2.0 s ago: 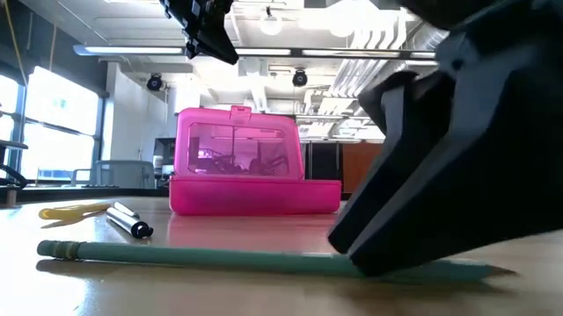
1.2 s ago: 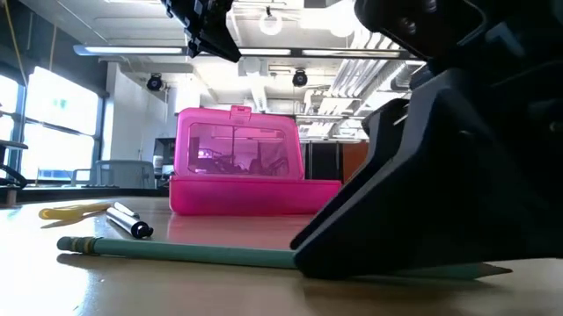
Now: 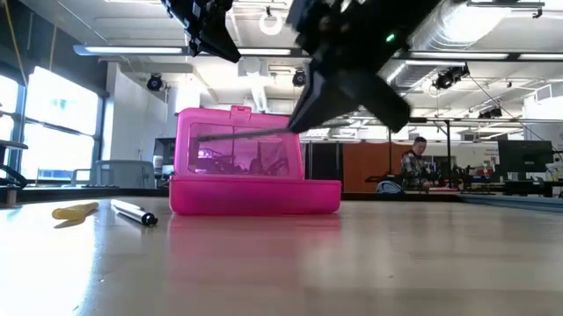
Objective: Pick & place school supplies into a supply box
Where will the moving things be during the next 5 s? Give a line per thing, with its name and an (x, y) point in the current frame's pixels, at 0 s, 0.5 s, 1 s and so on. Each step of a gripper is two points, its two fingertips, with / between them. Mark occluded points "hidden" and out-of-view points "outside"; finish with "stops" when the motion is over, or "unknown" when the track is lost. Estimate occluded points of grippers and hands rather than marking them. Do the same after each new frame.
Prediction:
green pencil: (273, 132) (261, 168) hidden hidden hidden hidden hidden hidden hidden hidden hidden
black pen: (135, 213) (135, 213) (135, 213) (135, 213) (135, 213) (135, 213) (135, 213) (135, 213) (160, 212) stops
yellow pen: (75, 211) (75, 211) (75, 211) (75, 211) (75, 211) (75, 211) (75, 211) (84, 212) (125, 212) (130, 216) (132, 218)
robot's left gripper: (238, 62)/(240, 58) (235, 64)/(237, 60) (223, 74)/(225, 71) (212, 74)/(213, 68) (138, 104)/(134, 98) (103, 162)/(90, 156) (90, 198)/(70, 195) (100, 230)/(80, 229) (135, 223)/(131, 223) (190, 138)/(187, 137) (220, 149)/(218, 148)
robot's right gripper: (294, 132)/(294, 132) (276, 167)/(275, 167) (267, 160)/(266, 157) (289, 171)/(287, 167) (296, 154)/(296, 149) (303, 161)/(302, 156) stops

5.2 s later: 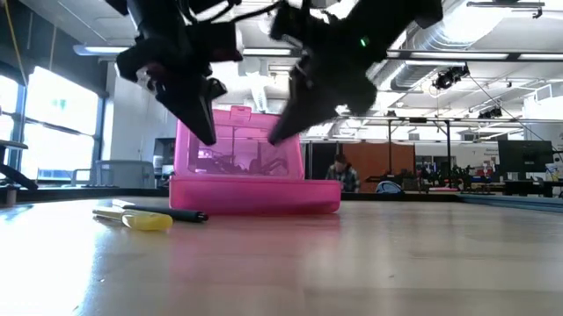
black pen: (165, 212) (165, 212) (165, 212) (162, 212) (158, 211) (217, 162) (249, 177) hidden hidden hidden hidden
pink supply box: (253, 163) (253, 163) (253, 163) (253, 163) (252, 163) (249, 163) (242, 162) stops
robot's left gripper: (213, 142)/(212, 142) (217, 39)/(215, 38) (211, 27)/(210, 25) stops
robot's right gripper: (272, 143)/(272, 140) (192, 121)/(200, 123) (188, 192)/(199, 191) (185, 225)/(196, 223) (193, 217)/(195, 216) (264, 138)/(265, 137) (273, 170)/(273, 166) (253, 132)/(254, 126) (199, 128)/(201, 130) (145, 129)/(150, 133) (160, 142)/(171, 147)

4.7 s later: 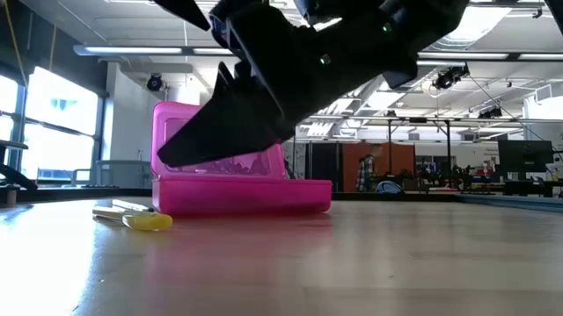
yellow pen: (132, 218) (132, 218) (89, 218) (63, 219) (112, 202) (234, 159) (274, 184) hidden hidden hidden hidden
robot's left gripper: (210, 30)/(209, 29) (212, 28)/(211, 27) (212, 28)/(211, 27) (211, 29)/(210, 28) (211, 29)/(210, 28) (211, 29)/(210, 27) (211, 28)/(210, 27) (211, 29)/(210, 28) (194, 45)/(193, 44) (140, 96)/(140, 96) (119, 156)/(119, 156)
robot's right gripper: (156, 147)/(164, 150) (163, 140)/(175, 144) (113, 171)/(130, 173) (133, 245)/(152, 237) (140, 227)/(142, 226) (249, 124)/(249, 124) (295, 179)/(295, 179) (303, 152)/(303, 149) (269, 135)/(270, 134) (274, 134)/(274, 134) (281, 141)/(282, 141)

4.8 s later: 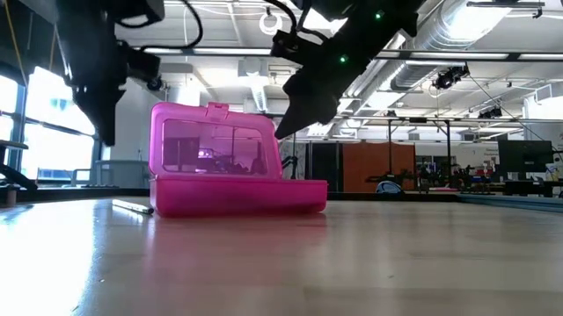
grey-blue pencil: (133, 207) (133, 207) (133, 207) (133, 207) (133, 207) (133, 207) (133, 207) (125, 207) (125, 207) (135, 205) (145, 187)
pink supply box: (235, 162) (257, 163) (279, 164) (290, 163) stops
robot's left gripper: (114, 142)/(115, 142) (127, 168)/(127, 168) (193, 168)/(194, 168) (226, 148)/(226, 147) (154, 136)/(154, 135) (121, 174)/(118, 174) (141, 188)/(122, 189) (135, 214)/(120, 215) (136, 211)/(131, 211) (142, 212)/(135, 212) (163, 184)/(153, 182)
robot's right gripper: (277, 137)/(277, 137) (283, 143)/(284, 143) (293, 146)/(293, 146) (240, 96)/(241, 96) (202, 120)/(212, 125) (203, 121)/(216, 127) (206, 125)/(218, 131) (208, 129)/(221, 134) (208, 129)/(221, 134) (208, 129)/(220, 134) (196, 152)/(211, 156)

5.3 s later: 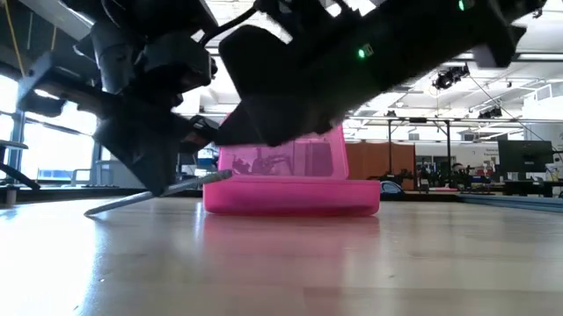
grey-blue pencil: (158, 193) (248, 102) (292, 160) hidden hidden hidden hidden hidden hidden hidden hidden
robot's left gripper: (171, 192)/(162, 191) (261, 102)/(256, 102) (306, 154)/(306, 154) (307, 164)/(307, 164) (303, 132)/(304, 130) (284, 68)/(285, 68) (257, 124)/(257, 124) (256, 150)/(256, 150) (274, 144)/(274, 144) (284, 133)/(284, 133) (285, 105)/(285, 105)
robot's right gripper: (214, 139)/(229, 138) outside outside outside outside outside (335, 129)/(335, 129) (356, 199)/(356, 199) (342, 201)/(342, 201) stops

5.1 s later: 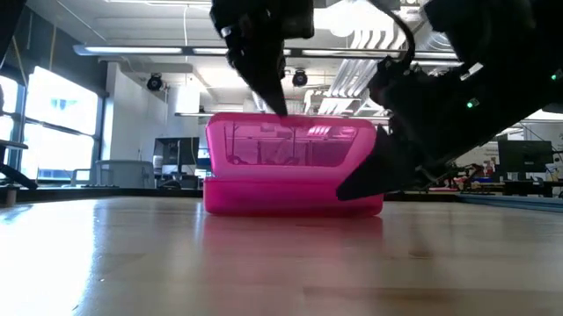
pink supply box: (293, 164) (292, 162) (292, 162) (300, 172) (308, 181) (317, 190) stops
robot's left gripper: (283, 114)/(283, 113) (274, 149)/(274, 149) (273, 149)/(273, 149) (281, 145)/(281, 145) (279, 142)/(279, 142) (274, 149)/(274, 149) (273, 153)/(273, 153) (228, 67)/(228, 67) (165, 35)/(165, 34) (143, 27)/(142, 26) (149, 71)/(148, 69)
robot's right gripper: (339, 195)/(339, 195) (327, 100)/(327, 100) (305, 69)/(305, 69) (305, 104)/(305, 104) (318, 152)/(318, 152) (349, 181)/(349, 181) (328, 134)/(328, 134) (368, 19)/(368, 19) (432, 36)/(432, 36) (467, 42)/(467, 42) (442, 67)/(442, 67)

